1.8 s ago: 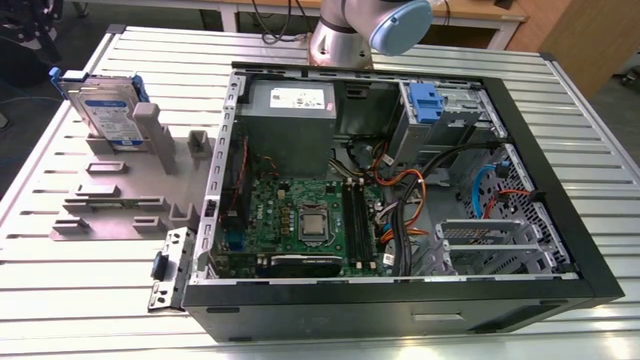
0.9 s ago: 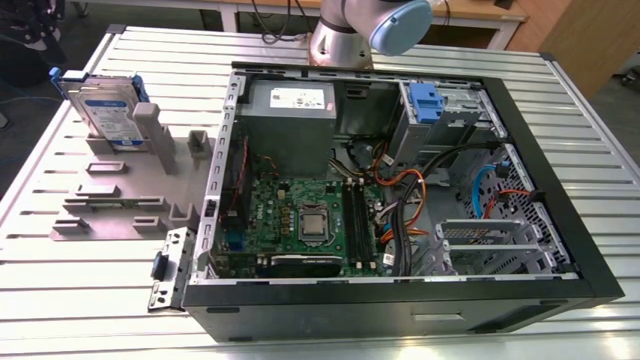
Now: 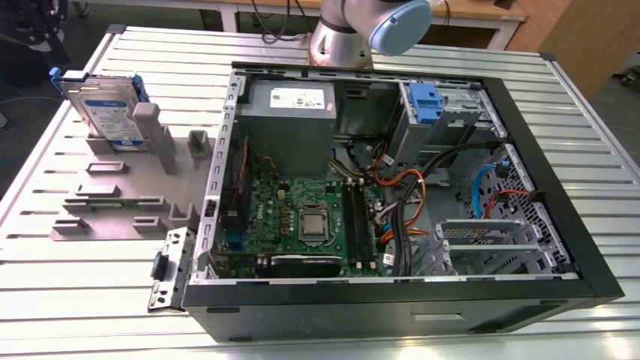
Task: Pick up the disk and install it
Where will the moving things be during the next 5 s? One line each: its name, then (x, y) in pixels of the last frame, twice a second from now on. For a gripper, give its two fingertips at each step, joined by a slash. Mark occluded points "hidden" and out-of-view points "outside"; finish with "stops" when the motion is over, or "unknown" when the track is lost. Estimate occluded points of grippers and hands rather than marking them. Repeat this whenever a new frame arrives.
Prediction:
gripper: (63, 62)/(62, 62) (62, 63)/(62, 63) (63, 62)/(63, 62) (65, 60)/(65, 60) (71, 60)/(63, 68) (75, 60)/(59, 77) (72, 60)/(57, 77) (74, 61)/(58, 81) (76, 63)/(60, 85) (78, 67)/(64, 90) (81, 72)/(67, 94)

